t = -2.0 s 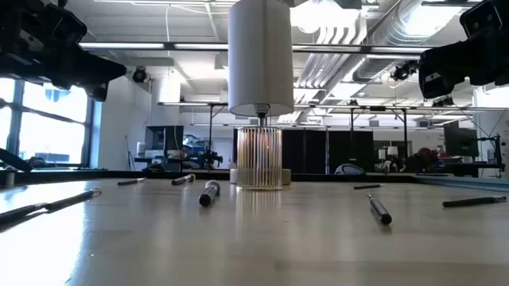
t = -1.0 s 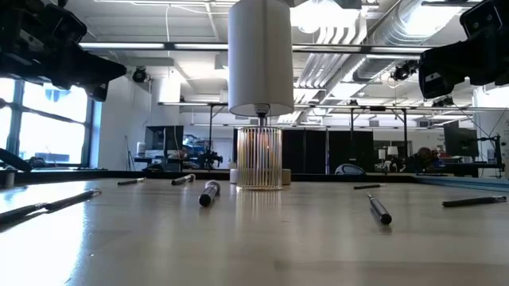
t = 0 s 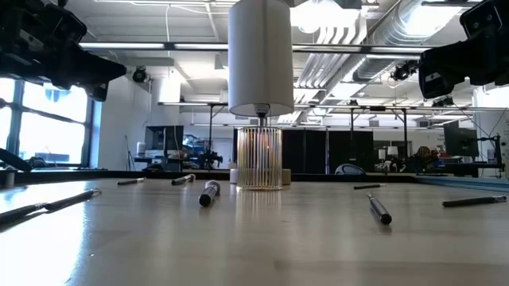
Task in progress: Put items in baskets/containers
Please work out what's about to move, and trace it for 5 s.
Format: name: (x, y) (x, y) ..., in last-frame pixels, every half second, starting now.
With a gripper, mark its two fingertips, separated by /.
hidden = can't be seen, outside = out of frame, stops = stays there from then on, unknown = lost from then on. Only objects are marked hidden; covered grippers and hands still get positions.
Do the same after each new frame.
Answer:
thick black makeup brush with round bristles: (209, 193) (209, 193) (209, 193) (209, 193) (209, 193) (209, 193) (209, 193) (209, 193) (210, 193) (214, 188) (223, 176)
robot's left gripper: (123, 69)/(123, 69) (123, 68)/(123, 68) (129, 59)/(129, 59) (171, 34)/(171, 34) (220, 35)/(220, 35) (190, 101)/(190, 101) (202, 137)/(212, 137) (206, 166)/(222, 167) (212, 188)/(230, 189) (219, 190)/(221, 190) (232, 160)/(233, 160)

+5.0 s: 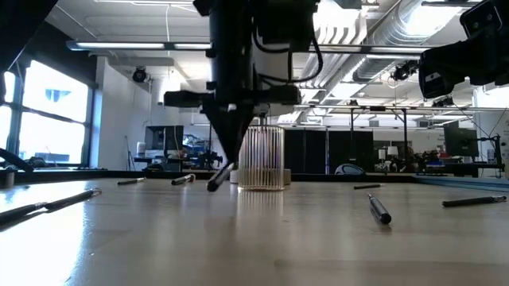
thick black makeup brush with round bristles: (223, 176) (259, 80) (278, 39) (323, 48) (330, 57) (287, 74) (270, 101) (263, 135) (263, 151) stops
robot's left gripper: (232, 160)/(233, 160) (267, 58)/(267, 58) (285, 12)/(285, 12) (341, 31)/(341, 31) (336, 34)/(336, 34) (283, 34)/(283, 34) (272, 70)/(272, 70) (269, 83)/(273, 81) (272, 17)/(278, 10) (220, 26)/(231, 13) (121, 87)/(122, 86)

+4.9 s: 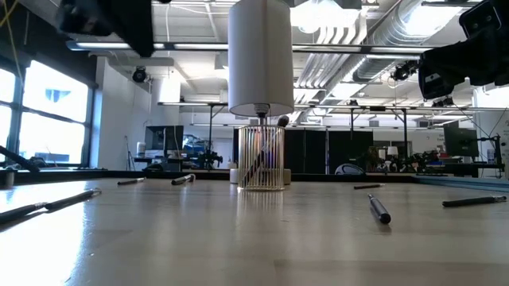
slim black makeup brush: (475, 202) (475, 202) (475, 202) (475, 202) hidden hidden hidden hidden (464, 201) stops
robot's left gripper: (147, 62)/(150, 60) (53, 143)/(53, 143) (54, 106)/(54, 106) (40, 80)/(40, 80) (40, 82)/(40, 82) (39, 89)/(39, 89) (38, 91)/(38, 91) (45, 92)/(45, 92) stops
robot's right gripper: (424, 56)/(422, 57) (378, 40)/(378, 40) (414, 107)/(414, 107) (506, 173)/outside (487, 202)/outside (485, 204)/outside (493, 205)/(503, 205) (471, 203)/(471, 203) (415, 198)/(415, 198) (418, 205)/(420, 206) (411, 204)/(417, 205)

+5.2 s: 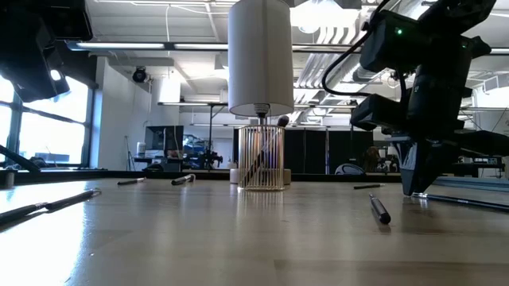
slim black makeup brush: (460, 201) (460, 201) (460, 201) (460, 201) (425, 172) (338, 98) (277, 73) (261, 126) (255, 153) stops
robot's left gripper: (49, 91)/(49, 91) (50, 91)/(50, 91) (50, 91)/(50, 91) (50, 91)/(50, 91) (51, 90)/(51, 90) (98, 63)/(98, 62) (106, 62)/(106, 62) (111, 63)/(111, 63) (126, 67)/(127, 59) (152, 50)/(161, 32) (152, 100)/(167, 94)
robot's right gripper: (410, 204)/(415, 205) (407, 203)/(416, 204) (406, 202)/(414, 203) (418, 206)/(419, 206) (377, 168)/(377, 168) (319, 58)/(319, 58) (270, 33)/(270, 33) (260, 74)/(261, 75) (301, 50)/(304, 57) (382, 116)/(385, 119) (386, 120)/(387, 122)

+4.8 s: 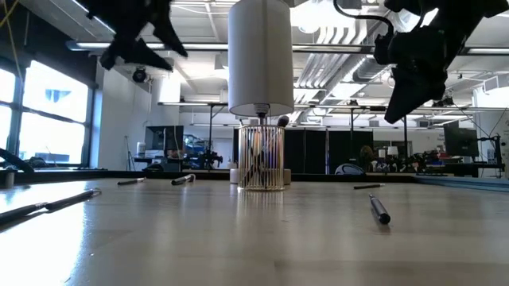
small black makeup brush: (132, 181) (132, 181) (132, 181) (132, 181) (132, 181) (128, 181) (169, 123) (222, 70) (256, 70) (258, 109) (261, 148)
robot's left gripper: (174, 68)/(188, 56) (133, 125)/(144, 124) (139, 159)/(155, 157) (137, 182)/(154, 182) (135, 184)/(147, 184) (137, 186)/(137, 186) (166, 133)/(166, 133) (233, 37)/(233, 37) (269, 42)/(269, 42) (275, 77)/(275, 76) (276, 71)/(279, 67)
robot's right gripper: (387, 120)/(388, 122) (382, 119)/(384, 120) (379, 117)/(383, 118) (377, 116)/(382, 118) (377, 115)/(382, 117) (377, 114)/(381, 116) stops

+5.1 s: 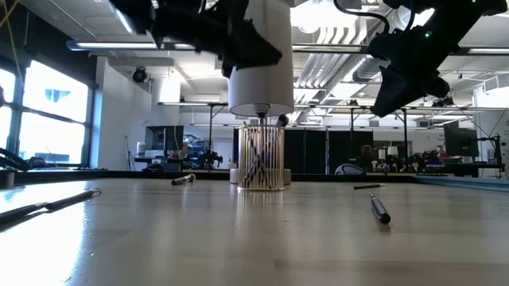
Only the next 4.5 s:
robot's left gripper: (280, 60)/(282, 55) (234, 56)/(235, 54) (158, 92)/(158, 92) (134, 71)/(134, 71) (151, 46)/(151, 46) (184, 18)/(184, 18) (194, 32)/(194, 32) (203, 72)/(202, 66) (238, 41)/(236, 28) (280, 52)/(278, 46)
robot's right gripper: (374, 114)/(378, 116) (380, 116)/(383, 119) (378, 77)/(378, 77) (485, 71)/(485, 71) outside outside outside outside outside (456, 61)/(456, 62)

